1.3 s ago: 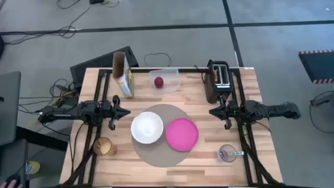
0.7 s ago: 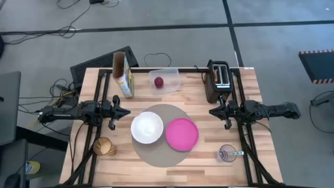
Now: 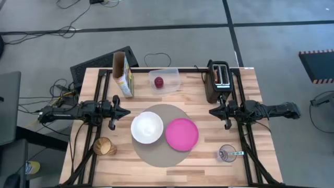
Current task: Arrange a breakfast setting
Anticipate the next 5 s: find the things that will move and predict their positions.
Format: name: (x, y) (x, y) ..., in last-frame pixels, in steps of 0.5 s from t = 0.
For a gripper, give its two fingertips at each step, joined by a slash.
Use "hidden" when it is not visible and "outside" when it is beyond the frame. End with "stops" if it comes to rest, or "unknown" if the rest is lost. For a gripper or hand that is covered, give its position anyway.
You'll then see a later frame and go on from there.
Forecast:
robot's left gripper: (131, 113)/(131, 113) (130, 113)/(130, 113) (126, 107)/(126, 107) (116, 84)/(116, 84) (93, 62)/(94, 62) (101, 62)/(109, 64) (114, 65)/(123, 68) (113, 59)/(123, 62) (114, 65)/(126, 68) (112, 71)/(125, 74) (112, 72)/(125, 75)
robot's right gripper: (209, 113)/(209, 111) (209, 113)/(209, 111) (209, 113)/(209, 111) (209, 112)/(209, 111) (209, 106)/(209, 104) stops

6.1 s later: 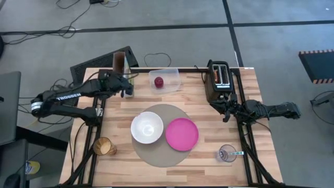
panda cereal box: (124, 75) (124, 75) (124, 74) (124, 74) (125, 72) (128, 69) (132, 69) (134, 66) (136, 59) (145, 53) (150, 54)
robot's left gripper: (116, 80)/(129, 84) (120, 83)/(132, 86) (120, 81)/(132, 85) (122, 84)/(133, 87) (121, 80)/(133, 83) (126, 81)/(136, 83) (130, 82)/(132, 82) (131, 80)/(131, 80) (134, 72)/(134, 72) (145, 68)/(145, 68) (151, 70)/(151, 70)
robot's right gripper: (210, 104)/(210, 103) (210, 103)/(210, 102) (210, 103)/(210, 102) (210, 103)/(210, 102) (210, 103)/(210, 102) (210, 103)/(210, 102) (210, 103)/(210, 102) (210, 103)/(210, 102) (213, 99)/(211, 97) (209, 93)/(209, 87) (208, 82)/(208, 77)

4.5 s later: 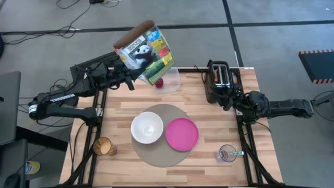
panda cereal box: (145, 53) (150, 54) (153, 55) (153, 54) (153, 54) (153, 55) (153, 57) (152, 58) (158, 65) (169, 74) (174, 85)
robot's left gripper: (145, 68)/(145, 68) (151, 70)/(151, 70) (153, 71)/(153, 71) (153, 70)/(153, 70) (152, 71)/(152, 71) (152, 72)/(152, 72) (152, 72)/(152, 72) (151, 75)/(151, 78) (129, 77)/(128, 83) (120, 80)/(119, 84) (122, 80)/(122, 84)
robot's right gripper: (209, 93)/(209, 87) (208, 82)/(208, 77) (194, 85)/(196, 80) (187, 85)/(185, 78) (177, 82)/(174, 72) (170, 80)/(166, 70) (170, 78)/(167, 71) (169, 78)/(167, 73) (173, 77)/(172, 73) (186, 84)/(185, 80) (196, 102)/(193, 97)

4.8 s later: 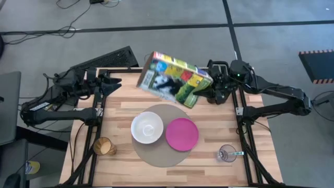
panda cereal box: (175, 80) (173, 93) (171, 106) (169, 114) (168, 114) (167, 114) (166, 114) (165, 115) (165, 115) (166, 114) (168, 114)
robot's left gripper: (122, 80)/(122, 85) (122, 79)/(121, 83) (120, 78)/(119, 82) (116, 78)/(115, 81) (116, 78)/(115, 82) (116, 78)/(115, 82) (116, 78)/(115, 82) (120, 79)/(119, 83) stops
robot's right gripper: (194, 94)/(191, 89) (195, 110)/(193, 105) (193, 115)/(192, 110) (189, 118)/(189, 113) stops

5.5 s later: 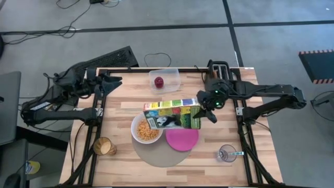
panda cereal box: (173, 114) (176, 116) (174, 106) (169, 85) (164, 64) (151, 62) (138, 62) (128, 61) (118, 59) (116, 67) (115, 74)
robot's left gripper: (123, 79)/(123, 82) (124, 76)/(124, 80) (124, 76)/(124, 79) (123, 73)/(123, 78) (133, 76)/(133, 86) (133, 67)/(133, 76) (129, 63)/(130, 68) (129, 65)/(129, 66) (110, 61)/(111, 62) (110, 71)/(112, 72) (111, 78)/(112, 78)
robot's right gripper: (193, 118)/(192, 114) (194, 120)/(193, 116) (192, 113)/(190, 110) (192, 104)/(190, 101) (184, 85)/(182, 82) (165, 82)/(164, 78) (161, 83)/(159, 80) (162, 79)/(160, 74) (175, 83)/(172, 77) (179, 100)/(177, 93) (179, 107)/(178, 100)

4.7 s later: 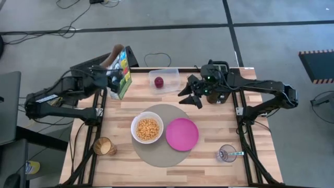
panda cereal box: (116, 72) (114, 75) (114, 80) stops
robot's left gripper: (111, 74)/(113, 75) (111, 79)/(112, 80) (111, 87)/(113, 87) (112, 88)/(115, 89) (109, 89)/(117, 91) (109, 95)/(116, 97) (108, 96)/(115, 99) (111, 98)/(117, 101) (129, 98)/(132, 103) (135, 107)/(135, 115) (137, 111)/(137, 118)
robot's right gripper: (179, 103)/(178, 96) (178, 107)/(177, 100) (178, 106)/(177, 99) (178, 106)/(177, 99) (178, 106)/(177, 99) (178, 106)/(177, 99) (178, 106)/(177, 99) (178, 105)/(177, 99) (178, 105)/(177, 99) (171, 99)/(171, 93) (169, 104)/(169, 98)

